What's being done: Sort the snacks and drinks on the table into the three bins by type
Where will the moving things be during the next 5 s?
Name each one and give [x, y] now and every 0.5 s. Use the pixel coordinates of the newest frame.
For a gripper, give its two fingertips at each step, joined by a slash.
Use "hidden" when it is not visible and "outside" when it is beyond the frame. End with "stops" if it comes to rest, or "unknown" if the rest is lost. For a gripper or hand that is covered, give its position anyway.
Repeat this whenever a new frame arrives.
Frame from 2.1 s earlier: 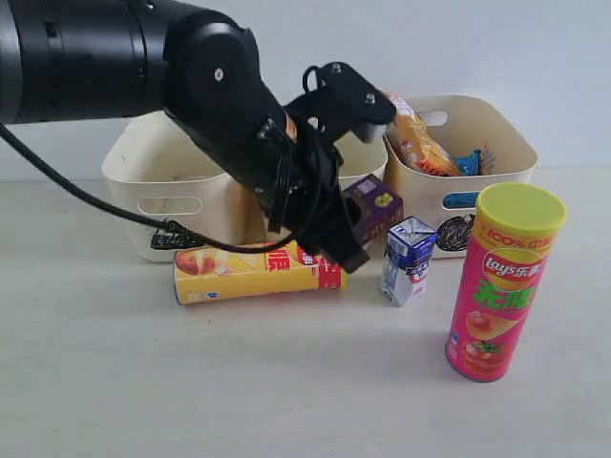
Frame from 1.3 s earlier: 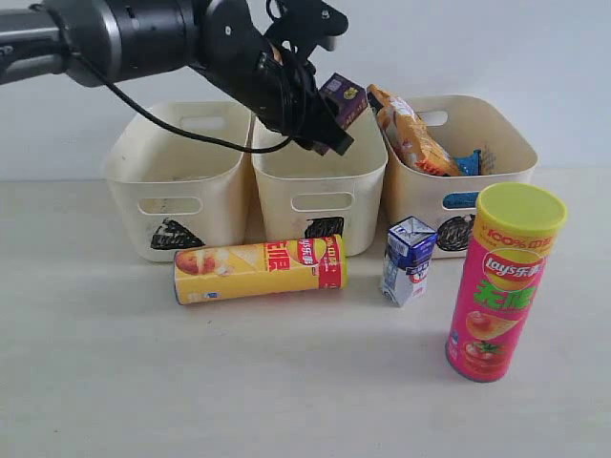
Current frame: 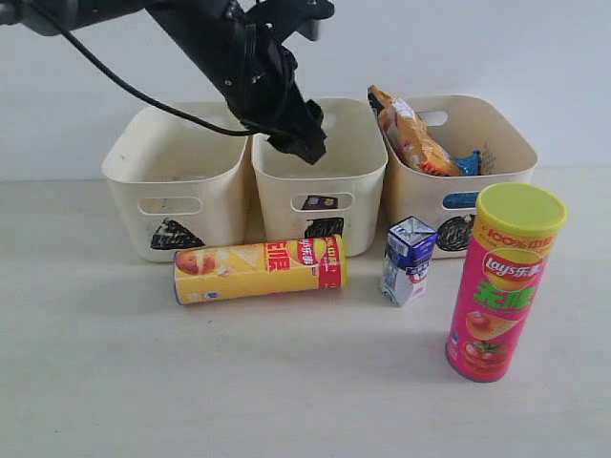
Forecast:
blue and white milk carton: [408, 260] [408, 260] [408, 260] [408, 260] [408, 260] [408, 260] [408, 260] [408, 254] [409, 246] [409, 237] [374, 156]
robot's left gripper: [288, 131]/[321, 160] [337, 185]/[374, 244] [374, 210]/[415, 268] [392, 211]/[435, 266] [395, 222]/[438, 276] [397, 212]/[442, 264] [395, 222]/[440, 273] [400, 220]/[435, 259] [402, 239]/[429, 268] [407, 230]/[433, 259] [406, 122]/[437, 154]

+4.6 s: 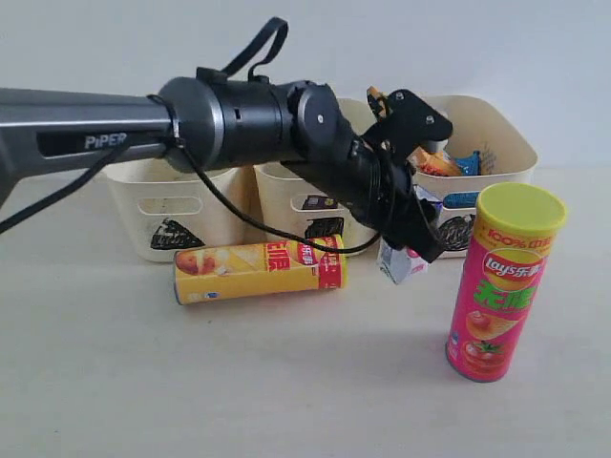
blue and white milk carton: [410, 236] [365, 136] [329, 74] [323, 101] [324, 164] [332, 182] [342, 186] stops
robot's left gripper: [409, 214]/[436, 243] [392, 95]/[423, 126] [313, 31]/[345, 56] [319, 83]/[348, 106] [312, 100]/[349, 130] [318, 104]/[321, 107] [235, 105]/[238, 107] [187, 112]/[190, 114] [155, 117]/[159, 119] [123, 153]/[128, 155] [80, 156]/[84, 158]

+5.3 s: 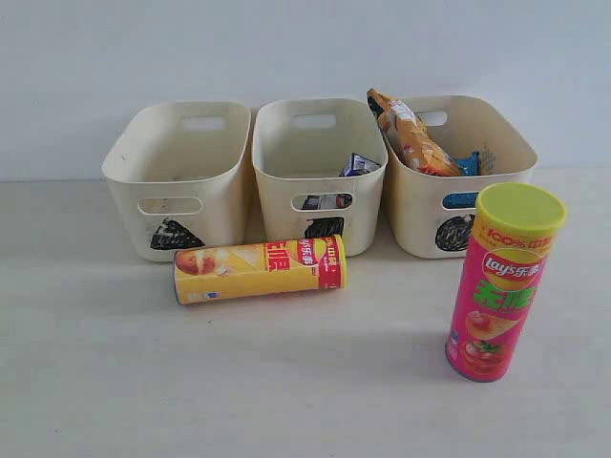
robot's right gripper: outside outside outside outside outside outside outside outside outside outside [519, 319]/[567, 302]

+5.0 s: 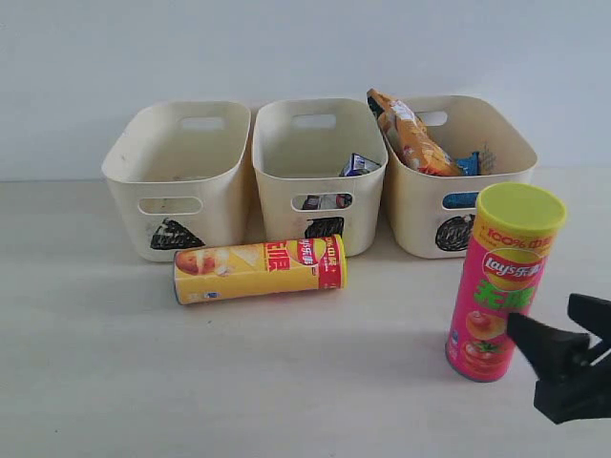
pink Lay's chip can: [501, 281] [501, 281] [502, 280] [503, 263] [493, 210] [341, 97] [221, 88] [191, 67] [182, 79] [191, 129] [180, 177]
robot's right gripper: [519, 319]/[567, 302] [463, 297]/[543, 275] [447, 270]/[523, 248] [459, 267]/[504, 254] [448, 205]/[493, 198] [283, 78]/[337, 69] [172, 76]/[225, 66] [149, 49]/[199, 39] [141, 67]/[186, 52] [153, 97]/[201, 79] [155, 87]/[219, 68]

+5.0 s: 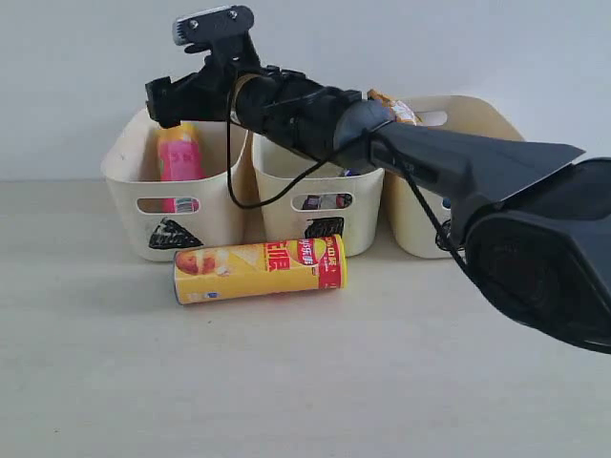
pink Lay's chip can: [180, 177] [186, 189] [186, 189] [186, 189] [186, 189] [186, 189] [186, 189] [186, 189] [186, 189] hidden [186, 189]
yellow Lay's chip can: [260, 270] [260, 270] [260, 270] [260, 270] [260, 270] [260, 270] [260, 271] [261, 272] [244, 258] [183, 182] [145, 82]
robot's right gripper: [155, 87]/[219, 68] [198, 110]/[199, 110] [194, 186]/[195, 185] [199, 230]/[199, 225] [238, 294]/[229, 222] [246, 295]/[243, 228] [251, 299]/[246, 247] [257, 303]/[253, 262] [240, 290]/[236, 246] [165, 215]/[192, 175] [114, 102]/[156, 70]

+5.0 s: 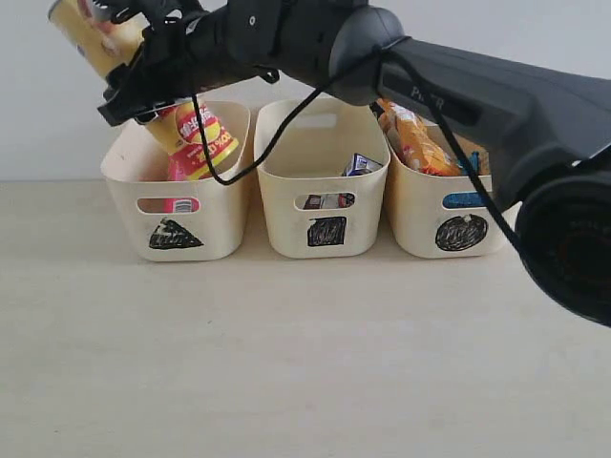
pink Lay's chip can: [186, 189] [186, 189] [186, 189] [186, 189] [183, 196] [182, 200] stops
yellow Lay's chip can: [145, 82] [158, 75] [172, 69] [174, 90] [178, 135] [206, 146] [212, 148] stops
robot's right gripper: [114, 102]/[156, 70] [119, 44]/[166, 15] [137, 62]/[185, 43] [142, 85]/[188, 67] [139, 84]/[191, 62] [124, 18]/outside [133, 70]/[133, 70] [123, 146]/[123, 146] [140, 168]/[141, 168] [157, 184]/[157, 184] [192, 195]/[192, 195]

